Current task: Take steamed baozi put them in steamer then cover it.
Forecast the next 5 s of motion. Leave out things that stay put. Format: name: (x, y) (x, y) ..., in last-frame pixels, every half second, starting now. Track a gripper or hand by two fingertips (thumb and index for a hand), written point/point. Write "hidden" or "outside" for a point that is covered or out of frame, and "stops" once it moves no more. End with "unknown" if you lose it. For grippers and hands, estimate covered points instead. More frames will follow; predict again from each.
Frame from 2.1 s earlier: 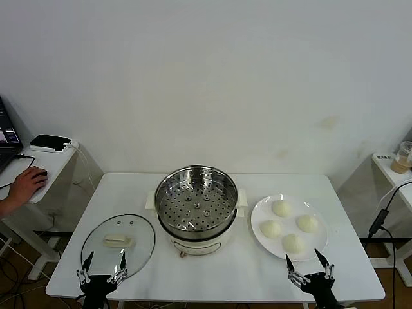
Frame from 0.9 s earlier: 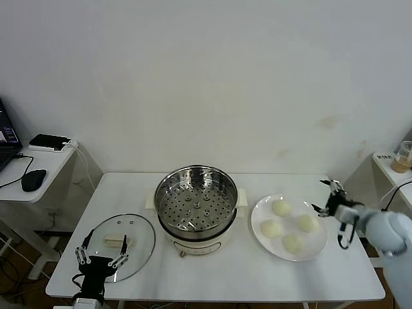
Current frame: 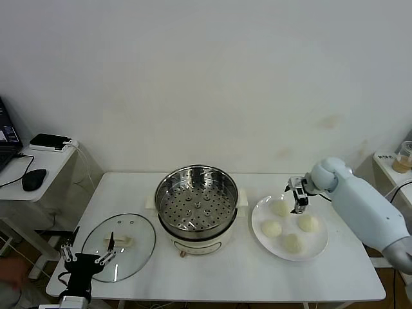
white baozi: (281, 208) (281, 208) (281, 208) (281, 206) (281, 192) (253, 161) (213, 164) (198, 180) (195, 184) stops
human hand: (23, 263)/(27, 272) (14, 251)/(18, 259) (17, 248)/(13, 269) (29, 242)/(30, 264) (12, 243)/(10, 259) outside outside outside outside outside outside
robot's left gripper: (81, 227)/(114, 232) (80, 229)/(113, 234) (80, 229)/(112, 234) (78, 228)/(111, 233) (81, 227)/(114, 232) (80, 228)/(112, 233) (81, 232)/(111, 238) (83, 231)/(113, 237) (79, 231)/(110, 237) (78, 229)/(109, 235) (75, 221)/(107, 228)
robot's right gripper: (287, 193)/(291, 213) (284, 197)/(288, 216) (280, 200)/(283, 216) (282, 201)/(284, 213) (282, 185)/(285, 198) (247, 149)/(251, 164) (198, 161)/(207, 175) (192, 176)/(204, 186) (189, 180)/(203, 189) (188, 169)/(206, 185) (231, 161)/(242, 184)

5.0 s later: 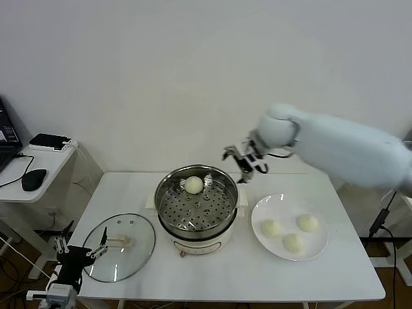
white baozi: (271, 229) (271, 229) (271, 229) (271, 229) (271, 228) (268, 221) (250, 194) (232, 167) (208, 182) (184, 196) (175, 201)
robot's left gripper: (75, 221)/(107, 228) (73, 218)/(105, 225) (70, 221)/(102, 227) (64, 221)/(97, 227) (64, 222)/(96, 227) (63, 220)/(96, 225) (67, 216)/(100, 221) (66, 214)/(98, 219) (60, 213)/(94, 218) stops
robot's right gripper: (231, 161)/(242, 184) (279, 193)/(285, 218) (285, 213)/(290, 237) (274, 215)/(278, 237) (269, 219)/(272, 236) (272, 217)/(275, 232) (274, 186)/(276, 203) (229, 159)/(231, 177) (187, 176)/(188, 193) (177, 191)/(177, 208) (178, 188)/(179, 210)

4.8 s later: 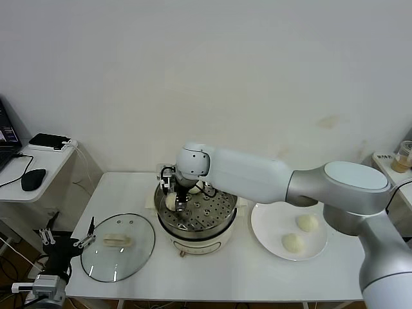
white baozi: (293, 243) (293, 243) (293, 243) (293, 243) (293, 243) (293, 243) (294, 242) (295, 234) (282, 210) (248, 176) (210, 188)
robot's left gripper: (60, 213)/(94, 217) (61, 210)/(95, 215) (65, 211)/(99, 217) (69, 214)/(103, 219) (69, 215)/(102, 221) (66, 216)/(99, 222) (66, 216)/(99, 221) (66, 215)/(99, 220) (67, 212)/(100, 218) (63, 213)/(97, 219) (56, 213)/(91, 217)
robot's right gripper: (177, 191)/(177, 212) (192, 176)/(195, 199) (250, 177)/(257, 201) (294, 208)/(302, 232) (304, 230)/(312, 255) (296, 231)/(303, 254) (293, 235)/(297, 252) (295, 230)/(298, 245) (290, 199)/(293, 215) (248, 161)/(251, 177) (204, 181)/(213, 196)

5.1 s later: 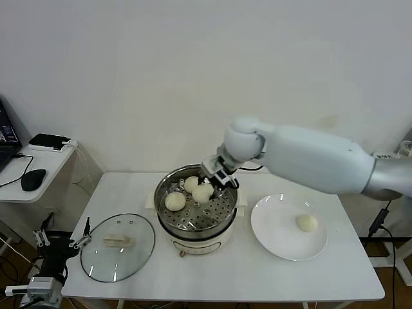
white baozi: (203, 192) (194, 214) (193, 215) stops
white baozi: (308, 223) (308, 223) (308, 223) (308, 223) (308, 223) (308, 223) (308, 223) (308, 223) (308, 223) (307, 211) (281, 189)
robot's right gripper: (199, 186)/(209, 201) (189, 208)/(203, 218) (183, 207)/(204, 221) (203, 176)/(221, 195) (264, 168)/(272, 191) (305, 192)/(309, 215) (312, 206)/(316, 228) (306, 210)/(309, 231) (307, 216)/(310, 232) (307, 211)/(310, 225) (286, 172)/(288, 188)

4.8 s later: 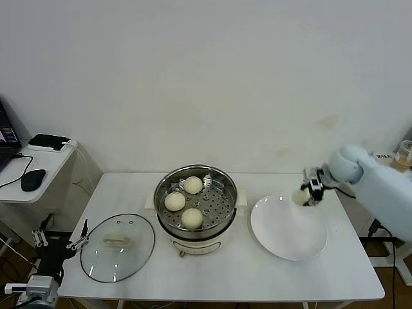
white baozi: (301, 197) (252, 176) (218, 179) (212, 192) (215, 196) stops
robot's left gripper: (53, 215)/(88, 220) (57, 212)/(91, 218) (51, 212)/(86, 217) (48, 211)/(83, 215) (49, 212)/(83, 216) (49, 212)/(84, 216) (50, 210)/(85, 213) (61, 217)/(95, 220) (65, 223)/(90, 236) (91, 233)/(100, 249) (107, 233)/(111, 249)
robot's right gripper: (301, 191)/(303, 205) (253, 157)/(255, 173) (212, 175)/(213, 191) (216, 186)/(216, 202) (217, 188)/(217, 207) (215, 175)/(213, 198) (218, 156)/(208, 180) (270, 153)/(247, 167) (332, 201)/(304, 203) (345, 224)/(316, 223) (342, 232)/(313, 230)

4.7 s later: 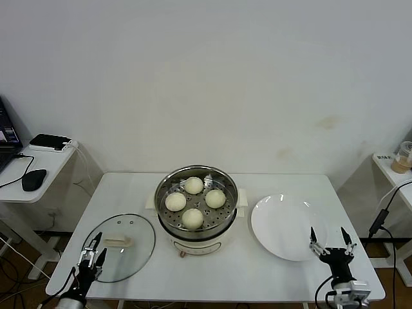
glass lid with cream handle: (118, 248) (118, 248) (118, 248) (118, 248) (117, 247) (115, 246) (106, 243) (89, 229) (91, 210) (121, 197) (160, 188)
robot's left gripper: (100, 234)/(106, 249) (110, 232)/(112, 247) (110, 225)/(111, 240) (110, 218)/(112, 234) (115, 219)/(118, 231) (116, 223)/(117, 227) (109, 222)/(109, 223) (86, 208)/(87, 209) (82, 185)/(82, 186) (119, 173)/(119, 174) (156, 161)/(157, 163)
robot's right gripper: (343, 227)/(314, 226) (340, 234)/(311, 233) (337, 240)/(309, 239) (335, 241)/(306, 241) (332, 242)/(304, 242) (329, 240)/(301, 241) (325, 238)/(297, 240) (324, 236)/(296, 239) (322, 237)/(294, 240) (310, 234)/(283, 238) (298, 235)/(272, 240)

